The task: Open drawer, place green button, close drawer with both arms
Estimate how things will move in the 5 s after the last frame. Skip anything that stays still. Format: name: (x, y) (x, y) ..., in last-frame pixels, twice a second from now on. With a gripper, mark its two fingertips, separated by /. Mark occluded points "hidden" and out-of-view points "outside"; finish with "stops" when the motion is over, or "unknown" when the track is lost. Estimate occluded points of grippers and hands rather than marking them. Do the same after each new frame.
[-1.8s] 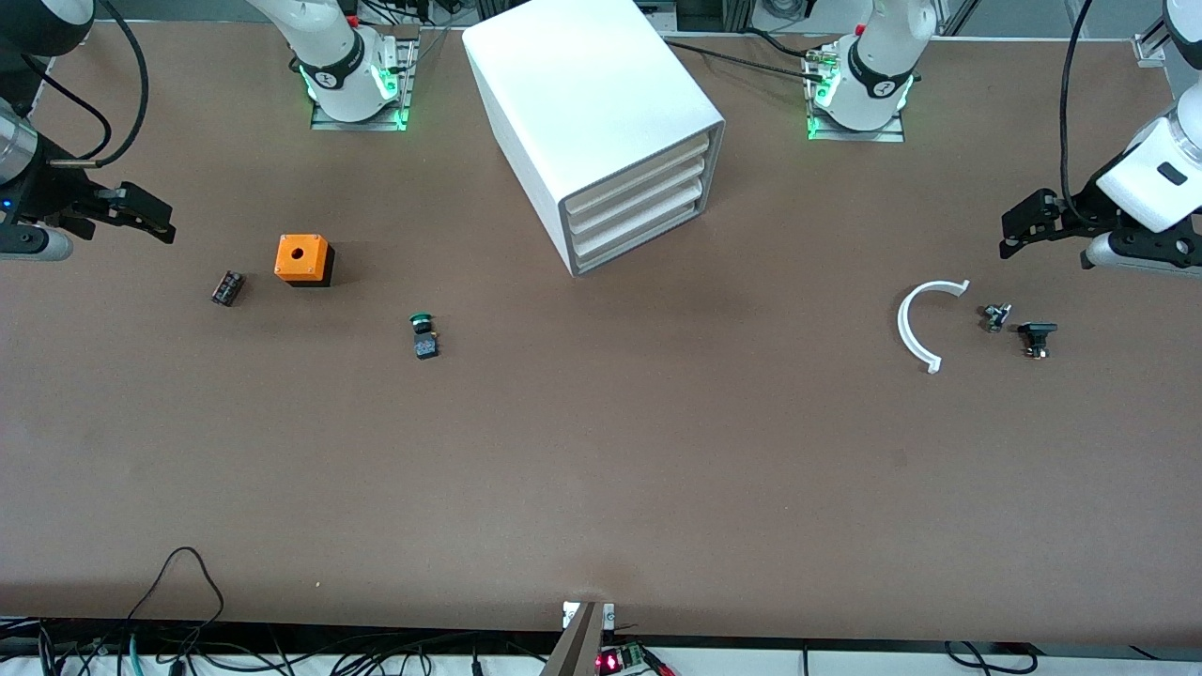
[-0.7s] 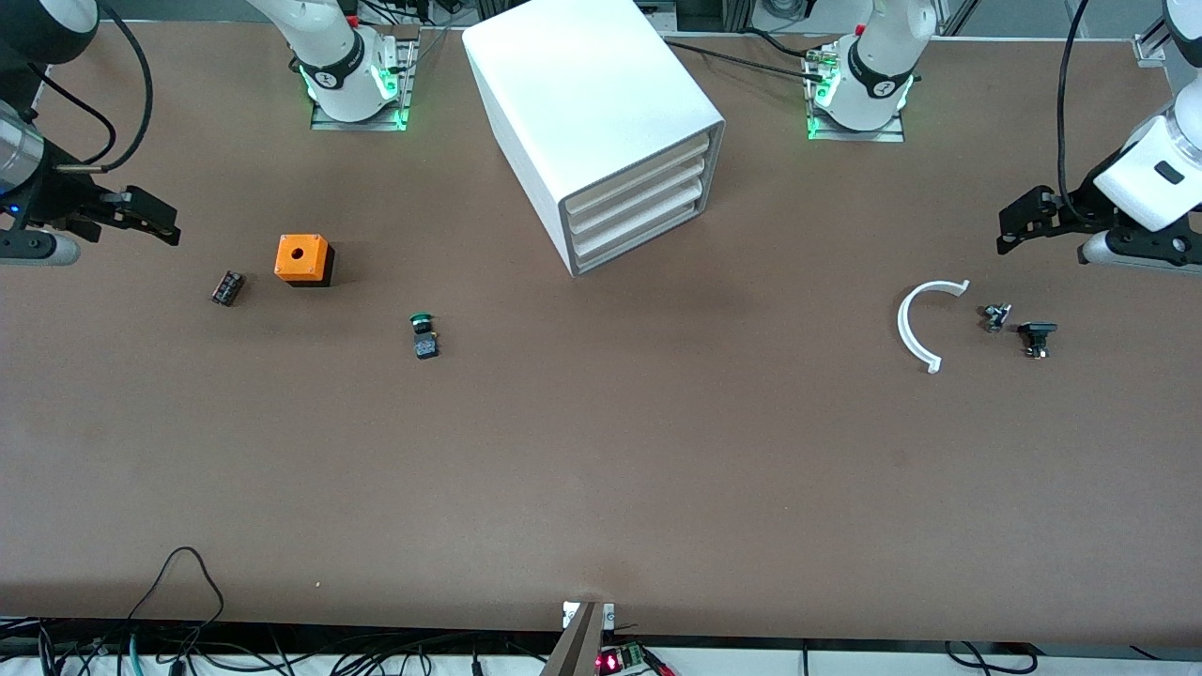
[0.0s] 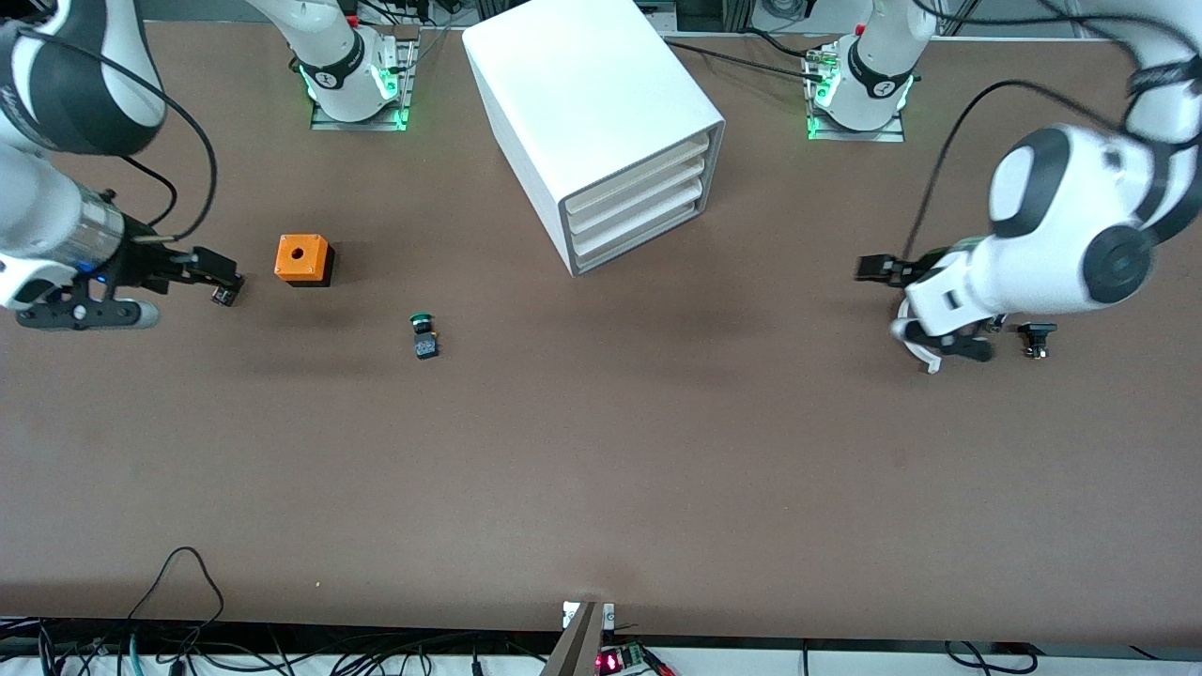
green push button: (424, 336) (424, 336) (424, 336) (424, 336) (424, 336) (424, 336) (424, 336) (424, 337) (433, 342) (494, 340) (566, 304)
white drawer: (610, 188) (610, 188) (610, 188) (610, 188) (635, 219) (661, 252) stops
robot's left gripper: (855, 274)/(907, 289) (717, 253)/(751, 259) (656, 210)/(686, 220) (646, 199)/(664, 206) (669, 229)/(678, 232) (713, 286)/(727, 289) (857, 319)/(894, 335) (1005, 251)/(1072, 260) (1039, 236)/(1113, 230) stops
robot's right gripper: (170, 288)/(234, 287) (249, 326)/(309, 319) (335, 356)/(391, 345) (378, 360)/(429, 350) (401, 350)/(448, 338) (400, 347)/(446, 334) (411, 342)/(440, 334) (416, 347)/(438, 341) (405, 360)/(429, 352) (477, 346)/(499, 328) (575, 316)/(589, 292)

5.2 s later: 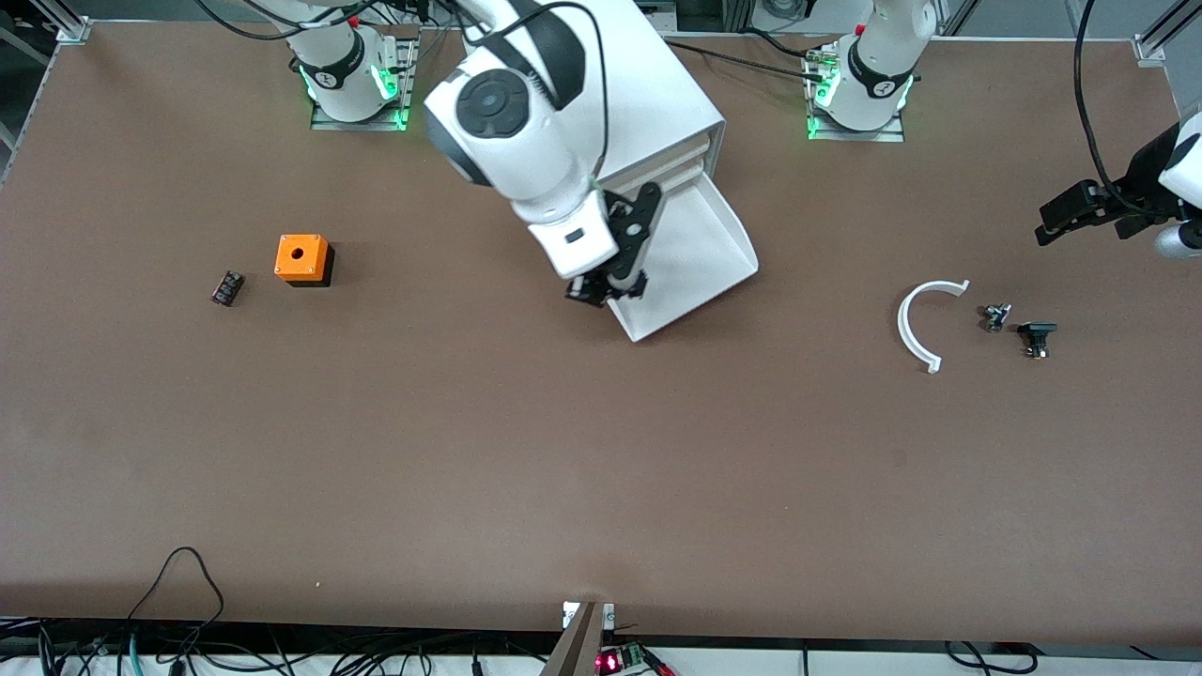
green push button: (592, 289) (644, 252) (653, 240) (653, 256) (663, 272) (663, 271) (663, 270) (658, 263) (653, 256) (639, 237) hidden
white drawer: (663, 253) (663, 253) (663, 253) (663, 253) (663, 253) (663, 253) (663, 253) (657, 246) (651, 239) (636, 219) (612, 190)
robot's left gripper: (1041, 239)/(1115, 233) (1040, 240)/(1113, 234) (1039, 242)/(1112, 236) (1038, 243)/(1112, 237) (1031, 268)/(1102, 263) (961, 321)/(1025, 314) (807, 366)/(858, 353) (723, 357)/(768, 341) (689, 322)/(735, 311) (658, 284)/(704, 279) (639, 251)/(685, 250)
robot's right gripper: (616, 297)/(626, 272) (656, 261)/(657, 237) (656, 254)/(651, 233) (653, 264)/(648, 244) (670, 284)/(661, 238) (653, 301)/(652, 251) (531, 366)/(564, 313) (377, 373)/(445, 351) (231, 315)/(306, 325) (132, 283)/(199, 307) (96, 258)/(166, 273)

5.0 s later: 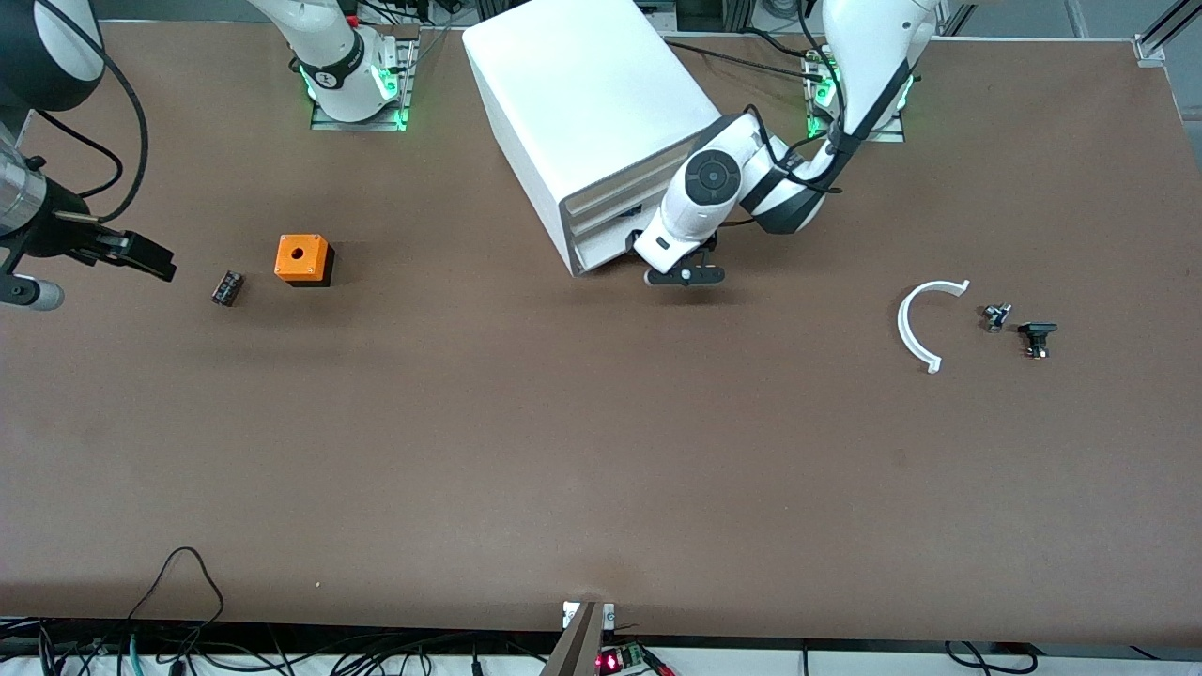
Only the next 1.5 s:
robot's left gripper: (639, 252)/(686, 251) (639, 251)/(686, 250) (776, 336)/(827, 323) (937, 264)/(1007, 259)
robot's right gripper: (97, 258)/(167, 273) (93, 250)/(163, 262) (96, 238)/(168, 245) (81, 230)/(155, 238)

